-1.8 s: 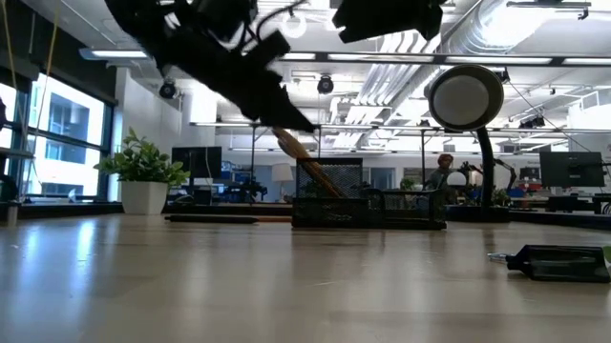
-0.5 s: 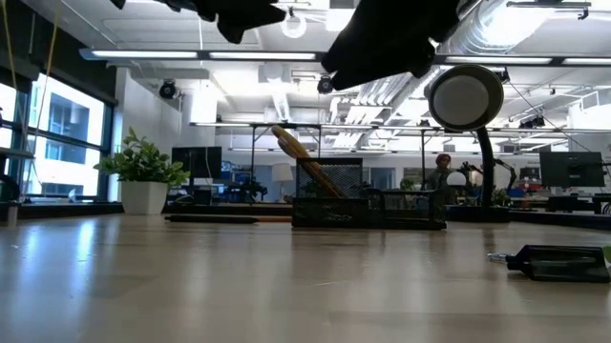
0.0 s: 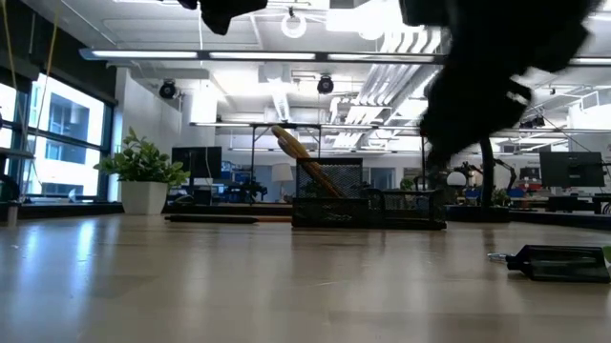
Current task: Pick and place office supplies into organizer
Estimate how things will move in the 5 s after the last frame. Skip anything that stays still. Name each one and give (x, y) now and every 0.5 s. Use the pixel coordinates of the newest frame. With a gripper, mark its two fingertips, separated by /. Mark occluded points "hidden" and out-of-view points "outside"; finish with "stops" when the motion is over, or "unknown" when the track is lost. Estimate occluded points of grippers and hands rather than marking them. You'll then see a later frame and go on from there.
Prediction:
black binder clip: (556, 263) (556, 263) (542, 263) (532, 265) (542, 267) (507, 264) (446, 254) (388, 242) (376, 239) stops
robot's left gripper: (264, 2)/outside outside outside (265, 1)/outside (265, 3)/outside (265, 3)/outside (265, 3)/outside (264, 6)/outside (264, 6)/outside (256, 26)/(247, 12) (223, 68)/(213, 52)
robot's right gripper: (424, 133)/(426, 165) (529, 201)/(521, 223) (561, 248)/(541, 247) (527, 250)/(502, 244) (550, 232)/(520, 234) (535, 262)/(512, 259) (397, 229)/(396, 225) (351, 223)/(352, 221) (378, 165)/(355, 158) (388, 177)/(340, 162) (415, 236)/(352, 220)

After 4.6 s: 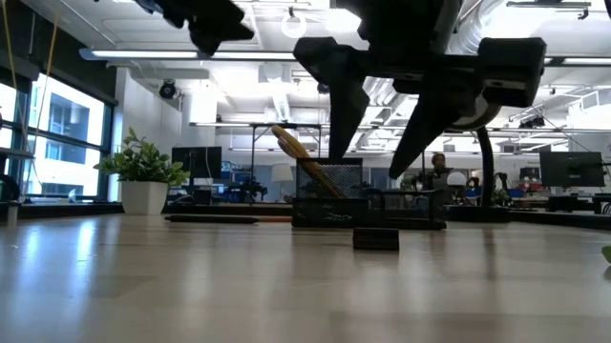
black binder clip: (376, 239) (377, 239) (378, 239) (379, 239) (296, 159) (305, 162) (318, 179) (324, 194) (331, 209) stops
robot's left gripper: (251, 36)/(242, 21) (220, 64)/(208, 47) (214, 56)/(200, 38) (216, 54)/(201, 36) (216, 54)/(201, 36) (207, 48)/(192, 29) (201, 44)/(185, 24) (199, 47)/(183, 28) (196, 50)/(180, 30) (191, 76)/(180, 68) (199, 109)/(193, 103)
robot's right gripper: (391, 177)/(337, 161) (408, 235)/(345, 218) (408, 248)/(352, 235) (399, 246)/(359, 236) (291, 145)/(268, 136) (298, 161)/(293, 156) (318, 168)/(316, 164) (323, 170)/(322, 167) (321, 170)/(323, 164) (319, 164)/(320, 163) (264, 126)/(269, 130)

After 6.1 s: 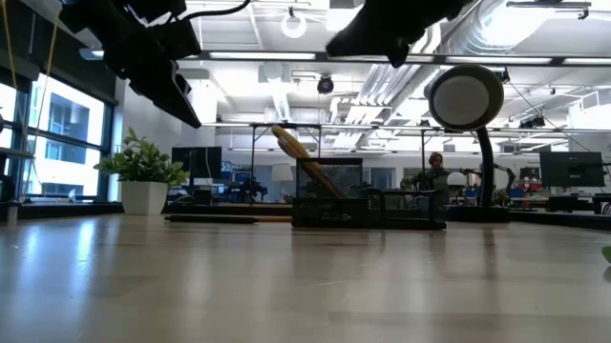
black pen: (212, 219) (212, 219) (212, 219) (212, 219) (212, 219) (212, 219) (213, 219) (213, 219) (217, 216) (223, 212) (228, 208)
robot's left gripper: (199, 125)/(193, 121) (212, 131)/(206, 127) (217, 136)/(214, 132) (212, 148)/(209, 144) (193, 179)/(194, 178) (190, 202)/(189, 202) (190, 212)/(189, 214) (191, 217)/(190, 218) (191, 217)/(191, 218) (193, 216)/(193, 216) (199, 203)/(198, 202)
robot's right gripper: (327, 53)/(327, 55) outside (330, 3)/(330, 7) (330, 0)/(330, 4) outside/(329, 1) (327, 2)/(327, 6) (327, 5)/(327, 8) (327, 5)/(327, 8) (327, 8)/(328, 11) (328, 11)/(328, 14) (328, 15)/(329, 18)

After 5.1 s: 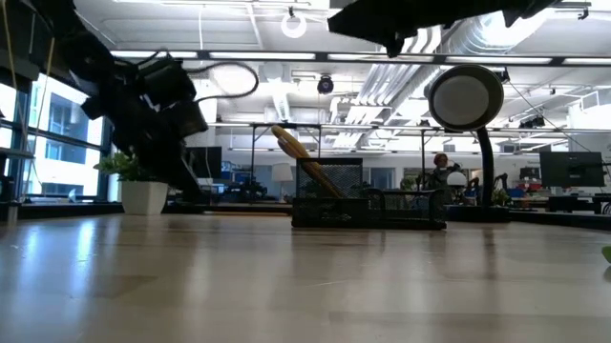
black pen: (229, 208) (235, 154) (240, 124) (245, 112) (245, 110) (245, 111) (256, 111) (314, 90) (327, 104) (313, 123) (305, 140)
robot's left gripper: (201, 194)/(200, 193) (202, 153)/(201, 153) (212, 115)/(211, 114) (213, 111)/(212, 110) (214, 109)/(213, 108) (214, 110)/(212, 109) (212, 84)/(208, 79) (220, 59)/(217, 52) (215, 54)/(210, 46) stops
robot's right gripper: (328, 24)/(329, 27) (271, 72)/(275, 76) (233, 102)/(241, 106) (237, 109)/(242, 111) (240, 111)/(240, 111) (240, 111)/(241, 111) (242, 125)/(243, 125) (319, 89)/(319, 90) (323, 105)/(323, 105) (307, 121)/(308, 122) (299, 139)/(301, 140)

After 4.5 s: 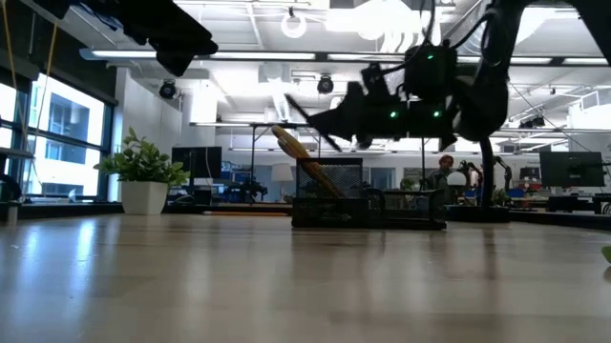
black pen: (313, 123) (305, 140) (331, 169) (331, 170) (331, 170) (331, 170) (331, 170) (331, 170) (331, 171) stops
robot's left gripper: (216, 49)/(211, 41) (213, 51)/(208, 43) (212, 53)/(206, 46) (212, 54)/(207, 47) (229, 102)/(228, 98) (237, 126)/(237, 123) (263, 153)/(264, 151) (274, 145)/(275, 144) (284, 128)/(285, 125) (277, 96)/(277, 92) (258, 86)/(258, 82)
robot's right gripper: (307, 121)/(308, 122) (299, 139)/(301, 140) (298, 137)/(302, 140) (312, 112)/(317, 114) (328, 105)/(332, 105) (314, 135)/(326, 127) (308, 166)/(325, 157) (301, 158)/(320, 150) (293, 160)/(312, 153) (282, 144)/(303, 134) (280, 116)/(303, 108)

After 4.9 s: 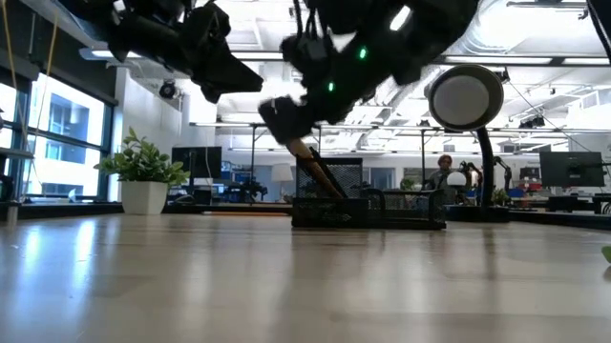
robot's left gripper: (260, 86)/(260, 83) (257, 86)/(256, 83) (245, 77)/(242, 73) (243, 81)/(241, 78) (241, 109)/(242, 107) (244, 146)/(246, 146) (235, 177)/(237, 178) (245, 186)/(252, 187) (239, 207)/(244, 209) (236, 210)/(241, 212) (238, 214)/(238, 214)
robot's right gripper: (283, 130)/(304, 120) (282, 97)/(300, 101) (290, 96)/(305, 103) (353, 88)/(365, 103) (345, 80)/(355, 92) (345, 95)/(356, 101) (344, 93)/(353, 99) (347, 91)/(353, 97) (357, 92)/(362, 98) (363, 91)/(368, 96) (360, 86)/(364, 93)

